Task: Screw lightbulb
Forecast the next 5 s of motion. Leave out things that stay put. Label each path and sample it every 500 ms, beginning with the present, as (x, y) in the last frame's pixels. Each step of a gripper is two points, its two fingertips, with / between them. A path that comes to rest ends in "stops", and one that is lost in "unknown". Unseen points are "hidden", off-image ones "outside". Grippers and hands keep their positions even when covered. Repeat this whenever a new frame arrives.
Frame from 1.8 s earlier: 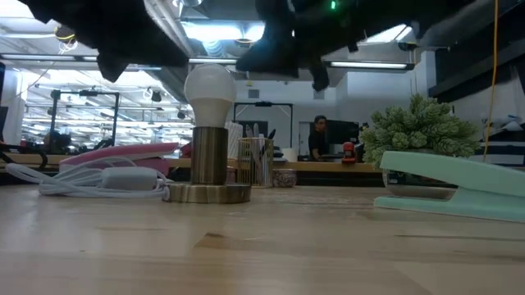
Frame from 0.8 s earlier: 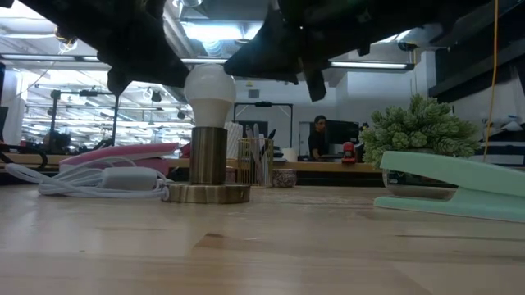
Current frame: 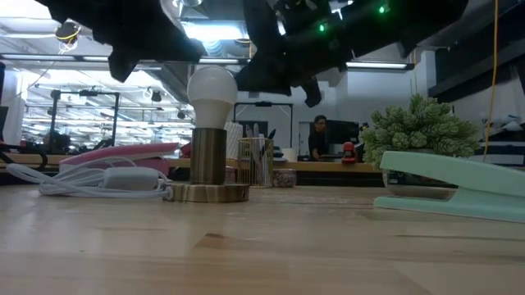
robot's left gripper: (199, 58)/(199, 57) (201, 62)/(201, 62) (199, 85)/(199, 85) (193, 83)/(193, 83) (193, 82)/(193, 82) (201, 32)/(201, 32) (194, 78)/(194, 78) (199, 97)/(199, 97) (192, 88)/(192, 88) (192, 66)/(192, 66) (204, 34)/(204, 34)
robot's right gripper: (232, 85)/(233, 86) (227, 21)/(228, 22) (223, 73)/(224, 74) (229, 85)/(230, 86) (233, 92)/(234, 93) (233, 42)/(234, 43) (223, 64)/(224, 65) (222, 83)/(223, 83) (233, 90)/(234, 91) (232, 86)/(233, 87) (229, 6)/(230, 8)

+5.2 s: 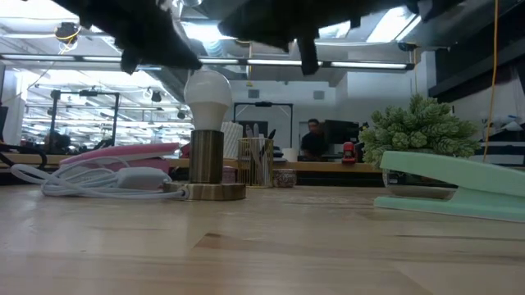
robot's left gripper: (202, 61)/(202, 61) (203, 94)/(203, 94) (198, 93)/(198, 93) (192, 84)/(192, 83) (201, 42)/(201, 42) (203, 66)/(203, 66) (203, 92)/(203, 92) (195, 90)/(195, 90) (184, 83)/(184, 83) (186, 68)/(186, 68) (191, 53)/(191, 53)
robot's right gripper: (222, 27)/(223, 28) (217, 66)/(218, 67) (228, 89)/(229, 90) (236, 98)/(237, 99) (239, 67)/(240, 68) (230, 43)/(231, 44) (220, 77)/(221, 78) (227, 83)/(228, 83) (230, 89)/(230, 90) (231, 50)/(232, 51) (216, 40)/(216, 42)

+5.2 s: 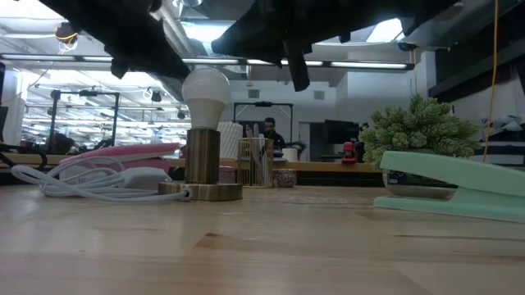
robot's left gripper: (192, 72)/(192, 72) (196, 91)/(196, 91) (191, 83)/(191, 83) (187, 51)/(187, 51) (203, 56)/(203, 56) (200, 85)/(200, 85) (191, 75)/(191, 75) (201, 31)/(201, 31) (206, 57)/(206, 57) (203, 91)/(203, 91) (199, 89)/(199, 89)
robot's right gripper: (214, 46)/(215, 48) (220, 79)/(221, 80) (232, 91)/(232, 92) (236, 85)/(237, 86) (224, 39)/(225, 40) (226, 76)/(227, 77) (235, 90)/(236, 91) (231, 57)/(232, 57) (224, 31)/(225, 32) (221, 74)/(222, 75) (228, 88)/(229, 89)

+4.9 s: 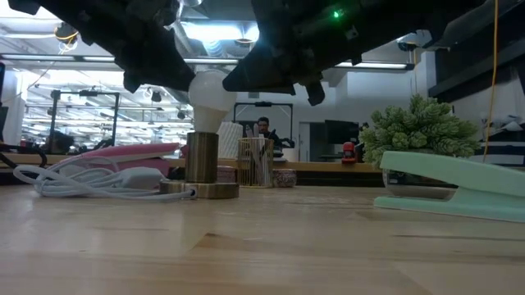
white light bulb: (212, 102) (211, 104) (212, 106) (211, 107) (211, 108) (216, 123) (238, 168) (237, 171) (237, 175) (241, 175) (245, 175)
brass lamp base with white cord: (201, 169) (199, 169) (195, 169) (195, 169) (199, 169) (212, 170) stops
robot's left gripper: (202, 88)/(202, 88) (197, 88)/(197, 88) (195, 90)/(195, 90) (195, 91)/(195, 91) (194, 92)/(194, 92) (191, 102)/(196, 96) (192, 104)/(198, 98) (192, 102)/(198, 93) (170, 3)/outside outside (133, 68)/(128, 57)
robot's right gripper: (226, 87)/(227, 88) (231, 89)/(232, 90) (236, 93)/(237, 94) (235, 94)/(236, 95) (234, 95)/(235, 95) (230, 93)/(231, 94) (227, 90)/(228, 90) outside outside outside (357, 54)/(357, 55)

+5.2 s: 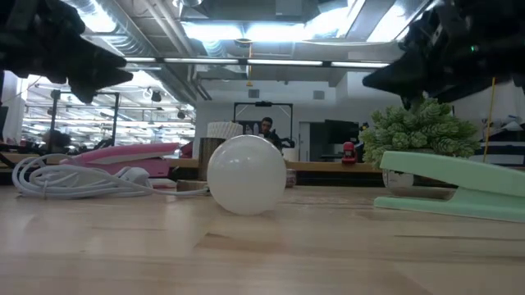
white light bulb: (246, 175) (234, 175) stops
robot's right gripper: (361, 78)/(361, 79) (375, 115)/(375, 115) (374, 117)/(374, 117) (377, 88)/(377, 89) (392, 62)/(392, 64) (404, 69)/(404, 70) (408, 75)/(408, 76) (403, 83)/(403, 84) stops

